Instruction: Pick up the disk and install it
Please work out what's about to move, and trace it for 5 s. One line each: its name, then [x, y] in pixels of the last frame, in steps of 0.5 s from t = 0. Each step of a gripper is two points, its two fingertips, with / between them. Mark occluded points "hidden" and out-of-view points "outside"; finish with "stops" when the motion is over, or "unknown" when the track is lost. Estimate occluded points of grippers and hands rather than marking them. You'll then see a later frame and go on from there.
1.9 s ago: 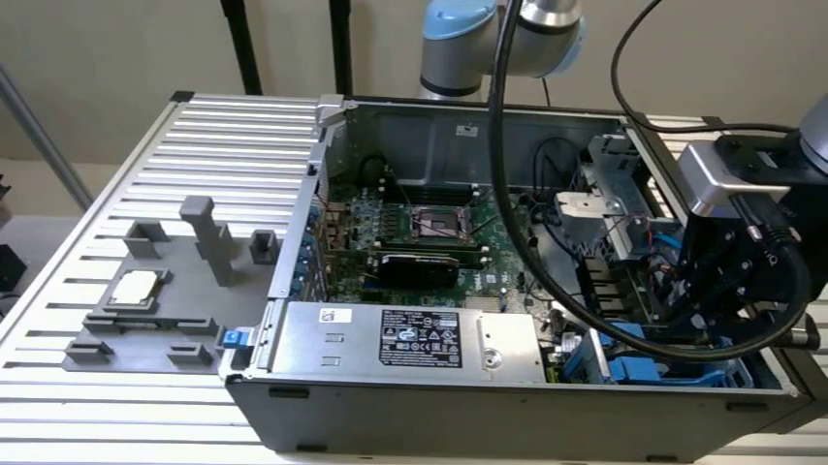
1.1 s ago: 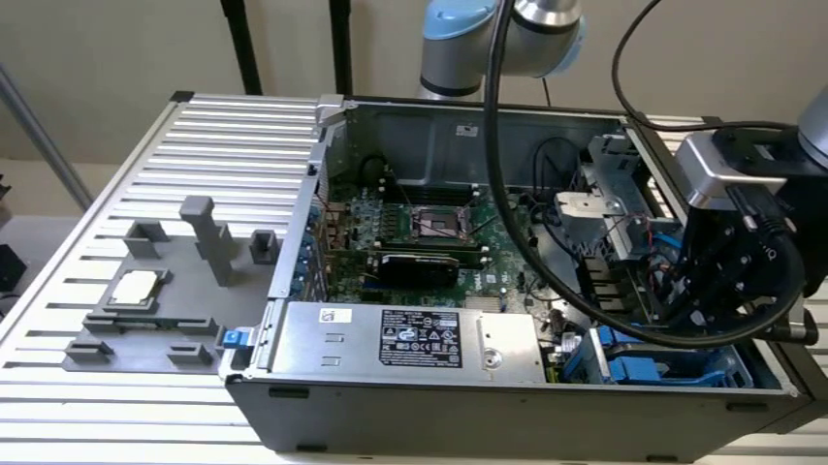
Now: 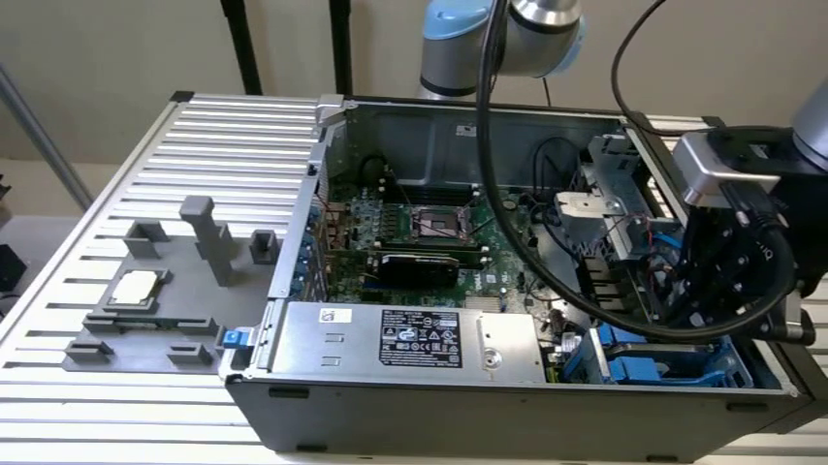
gripper: [682, 324]/[682, 324] [680, 321]/[680, 321] [680, 322]/[680, 322] [684, 317]/[684, 317] [684, 319]/[684, 319] [683, 323]/[683, 323] [682, 325]/[682, 325] [681, 327]/[681, 327] [680, 329]/[680, 329] [680, 326]/[681, 330] [683, 265]/[726, 353]

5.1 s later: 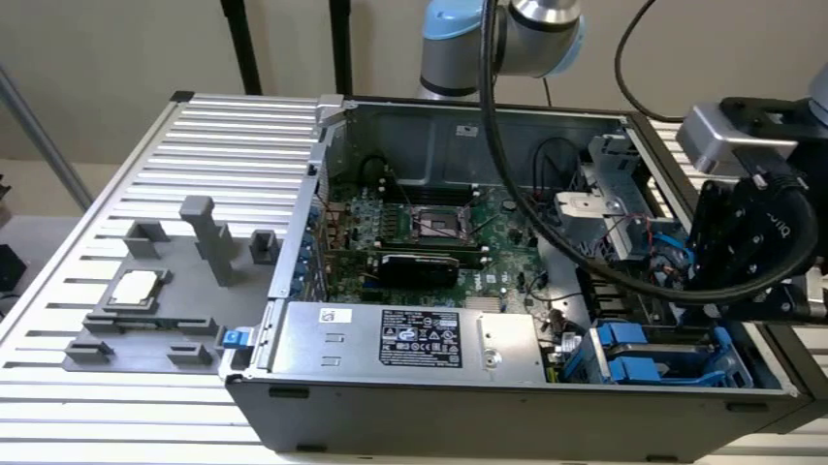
gripper: [686, 262]/[729, 350] [694, 249]/[740, 337] [672, 248]/[715, 337] [672, 248]/[714, 337] [672, 248]/[714, 337] [672, 248]/[714, 337] [672, 243]/[714, 331] [674, 230]/[716, 314] [679, 224]/[722, 306] [686, 221]/[730, 302] [685, 225]/[730, 306]

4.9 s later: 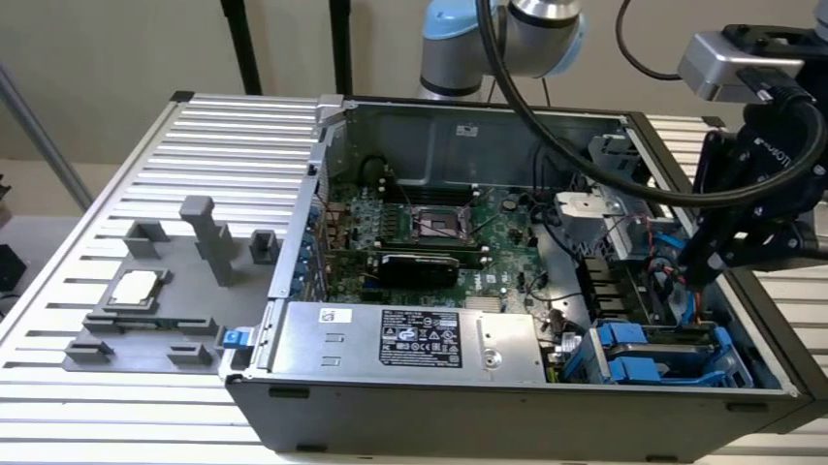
gripper: [686, 224]/[730, 304] [682, 231]/[725, 312] [682, 233]/[725, 313] [694, 282]/[694, 282] [690, 289]/[690, 289] [679, 295]/[679, 295] [679, 305]/[679, 305] [680, 312]/[680, 312] [679, 316]/[679, 316] [675, 321]/[675, 321] [675, 325]/[675, 325]

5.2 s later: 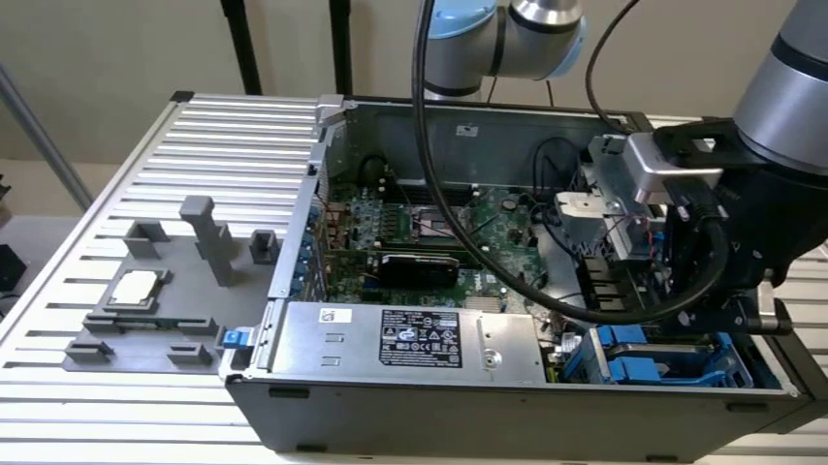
gripper: [674, 325]/[674, 325] [671, 323]/[671, 323] [669, 320]/[669, 320] [668, 321]/[668, 321] [668, 322]/[668, 322] [671, 322]/[671, 322] [670, 324]/[670, 324] [668, 325]/[668, 325] [659, 274]/[700, 359] [656, 264]/[698, 351] [650, 263]/[690, 349]

